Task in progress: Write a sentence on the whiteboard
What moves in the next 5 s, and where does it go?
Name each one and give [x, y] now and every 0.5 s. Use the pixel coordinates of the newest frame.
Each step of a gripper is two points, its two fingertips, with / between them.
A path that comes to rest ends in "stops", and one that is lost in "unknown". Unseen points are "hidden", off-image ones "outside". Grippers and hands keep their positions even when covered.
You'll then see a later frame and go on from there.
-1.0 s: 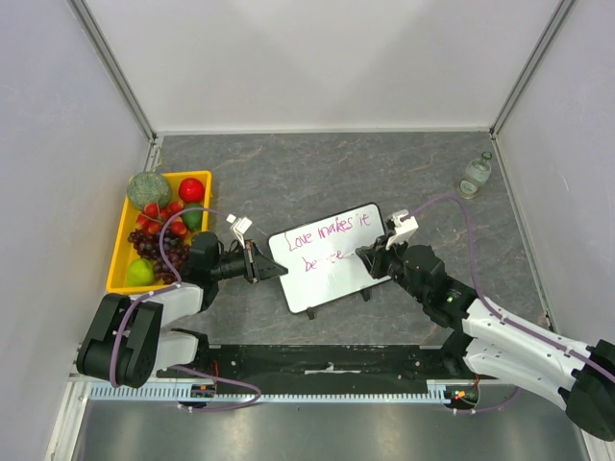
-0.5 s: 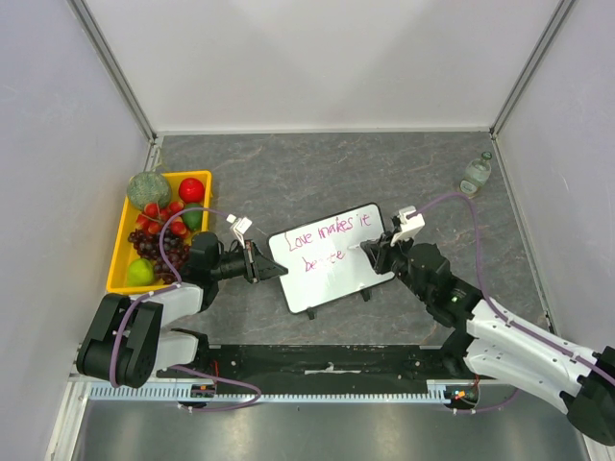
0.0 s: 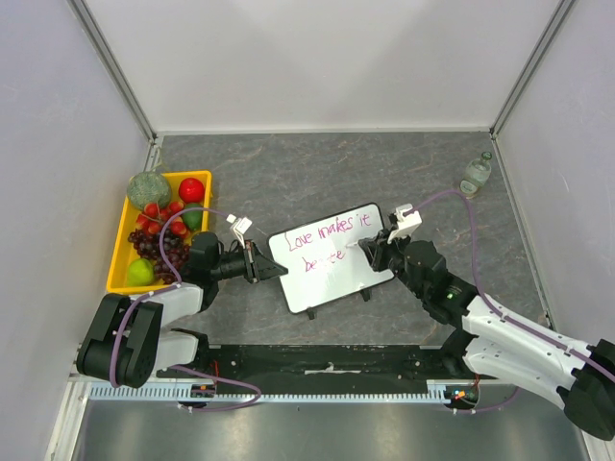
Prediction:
white marker with magenta cap: [379, 238] [377, 240] [379, 245] [380, 248] [377, 243] [379, 240] [381, 239] [385, 240] [388, 243] [390, 247] [393, 248]
robot's right gripper: [362, 239]/[364, 239] [361, 240]/[363, 239] [363, 246]/[365, 246] [363, 251]/[365, 250] [361, 245]/[363, 244] [364, 240]/[366, 239] [365, 240]/[367, 239] [367, 242]/[369, 241] [372, 243]/[375, 243] [372, 248]/[374, 247] [383, 242]/[385, 241]

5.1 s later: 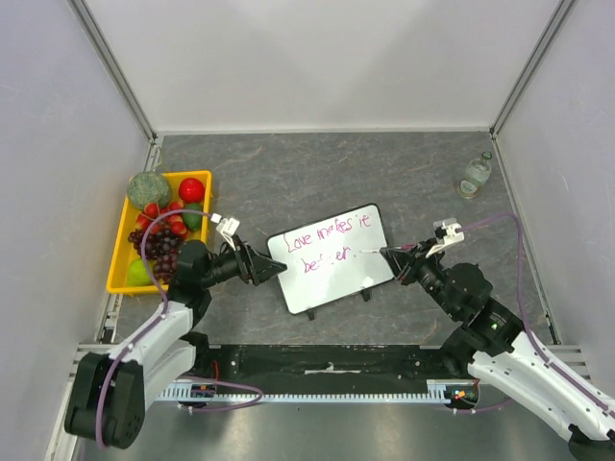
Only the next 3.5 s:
white marker with magenta cap: [394, 249] [394, 276] [383, 311] [383, 324] [384, 334] stops
robot's left gripper: [275, 259]/[285, 266] [255, 245]/[272, 250] [247, 236]/[266, 239] [246, 237]/[265, 240] [245, 238]/[265, 240] [236, 248]/[259, 242] [223, 241]/[249, 233] [223, 236]/[250, 232]
robot's right gripper: [383, 248]/[385, 247] [383, 277]/[385, 276] [374, 312]/[375, 312] [369, 318]/[389, 321] [374, 302]/[399, 302] [382, 247]/[414, 244] [405, 227]/[440, 228] [441, 226]/[472, 235]

